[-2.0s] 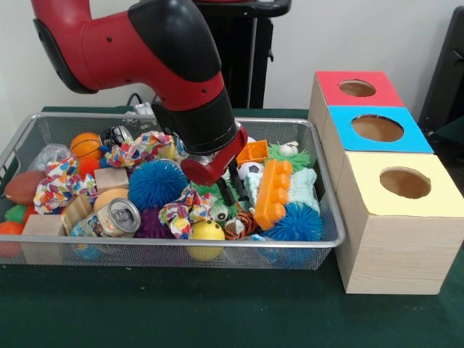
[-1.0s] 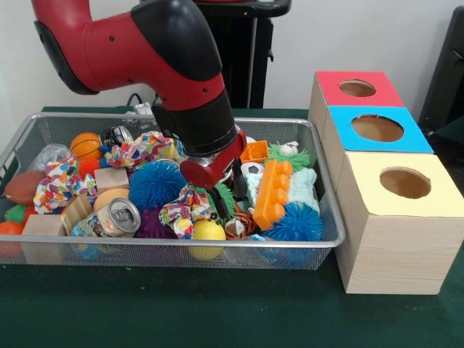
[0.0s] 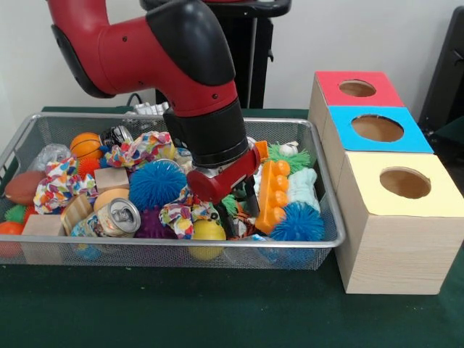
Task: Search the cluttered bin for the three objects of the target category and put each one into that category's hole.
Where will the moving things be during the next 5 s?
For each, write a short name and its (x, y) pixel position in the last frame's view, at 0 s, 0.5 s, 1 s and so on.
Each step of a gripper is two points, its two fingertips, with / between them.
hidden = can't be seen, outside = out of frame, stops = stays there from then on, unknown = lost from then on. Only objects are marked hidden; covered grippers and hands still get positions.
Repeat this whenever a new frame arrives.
small plush tiger: (241, 225) (237, 224) stops
green spiky ball with eyes: (215, 202) (209, 201) (205, 200) (205, 203) (207, 207) (208, 206) (207, 202) (206, 200) (196, 201) (199, 204) (201, 205)
yellow smiley ball: (207, 239) (202, 236) (196, 234) (191, 237) (191, 242) (195, 241) (196, 238) (204, 239) (210, 223) (201, 240) (203, 240)
crumpled colourful paper: (186, 212) (184, 212) (181, 211) (177, 214) (176, 216) (178, 214) (179, 211) (183, 212) (154, 212) (162, 215) (169, 216)
robot gripper: (231, 237)/(255, 215) (222, 227)/(248, 210) (212, 220)/(241, 206) (206, 223)/(238, 211) (210, 236)/(244, 222) (217, 240)/(250, 227) (218, 234)/(248, 220) (210, 217)/(241, 212) (154, 220)/(188, 218) (166, 224)/(201, 222) (179, 227)/(215, 225)

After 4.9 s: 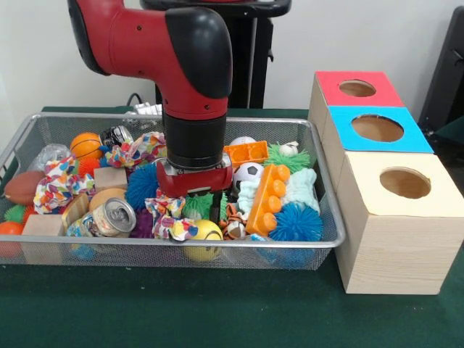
robot gripper: (178, 228)/(214, 225) (182, 224)/(218, 222) (186, 220)/(222, 217) (190, 218)/(226, 214) (198, 223)/(234, 217) (208, 228)/(244, 220) (223, 230)/(257, 220) (229, 230)/(263, 221) (220, 223)/(253, 216) (214, 217)/(244, 210) (213, 216)/(244, 210)

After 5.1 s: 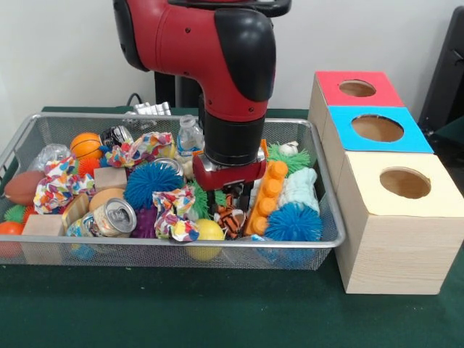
small plush tiger: (230, 218) (232, 225) (235, 226) (244, 201) (266, 152) (289, 126) (301, 122) (308, 128) (312, 148) (310, 154) (309, 155)
green spiky ball with eyes: (202, 200) (203, 206) (204, 207) (215, 202) (240, 178) (265, 152) (271, 144) (278, 150) (279, 159) (275, 166) (273, 168)
long orange toy brick: (266, 198) (264, 199) (265, 199) (279, 192) (286, 188) (286, 203) (273, 201) stops
mint green cloth: (283, 191) (282, 193) (283, 193) (285, 189) (291, 180) (294, 167) (302, 167) (305, 173) (304, 183) stops
robot gripper: (212, 216)/(244, 210) (222, 224)/(239, 221) (227, 225)/(241, 222) (236, 196)/(248, 193) (255, 147)/(266, 143) (279, 123)/(289, 118) (290, 119)/(299, 114) (297, 127)/(306, 120) (299, 142)/(311, 136) (295, 152)/(315, 144) (293, 153)/(315, 144)

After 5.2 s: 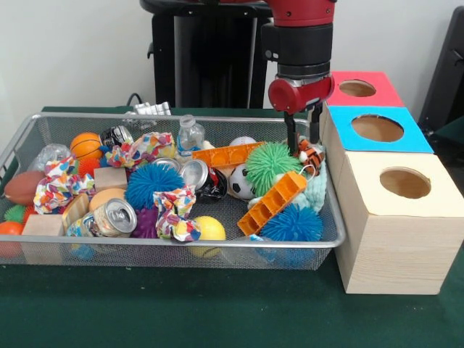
small plush tiger: (309, 155) (308, 155) (304, 154) (304, 158) (311, 157) (314, 124) (320, 94) (334, 85) (349, 81) (336, 80) (332, 74)
long orange toy brick: (272, 204) (272, 204) (272, 204) (268, 210) stops
mint green cloth: (303, 185) (303, 185) (303, 185) (303, 181) (303, 179) (302, 175) stops
robot gripper: (293, 152)/(315, 143) (290, 151)/(311, 142) (279, 148)/(300, 139) (284, 148)/(295, 142) (292, 145)/(301, 141) (298, 113)/(306, 110) (305, 81)/(312, 78) (319, 73)/(326, 69) (334, 70)/(341, 67) (323, 70)/(329, 67) (318, 72)/(324, 69)

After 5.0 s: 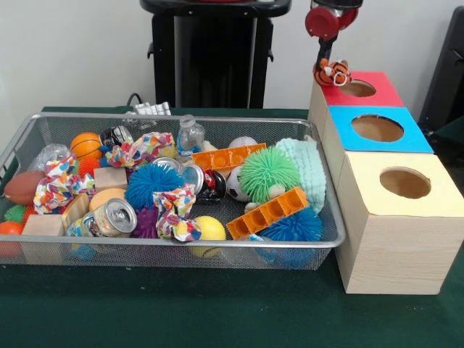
small plush tiger: (332, 74) (348, 73) (366, 71) (367, 81) (365, 88) (363, 90) (361, 93) stops
robot gripper: (318, 72)/(324, 69) (334, 70)/(340, 67) (353, 69)/(359, 66) (354, 83)/(360, 80) (351, 96)/(357, 93) (348, 103)/(353, 100) (345, 108)/(351, 105) (347, 110)/(353, 107) (347, 111)/(354, 108) (347, 111)/(353, 108) (342, 112)/(348, 109)

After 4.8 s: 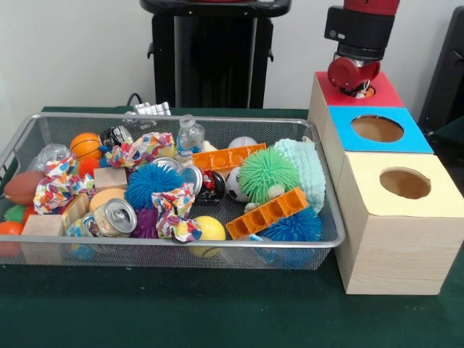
robot gripper: (344, 111)/(350, 108) (338, 113)/(346, 109) (338, 113)/(345, 109) (340, 108)/(347, 105) (347, 94)/(353, 91) (344, 92)/(355, 87) (343, 92)/(359, 84) (343, 91)/(361, 83) (353, 87)/(369, 80) (366, 85)/(377, 81) (369, 81)/(376, 79)

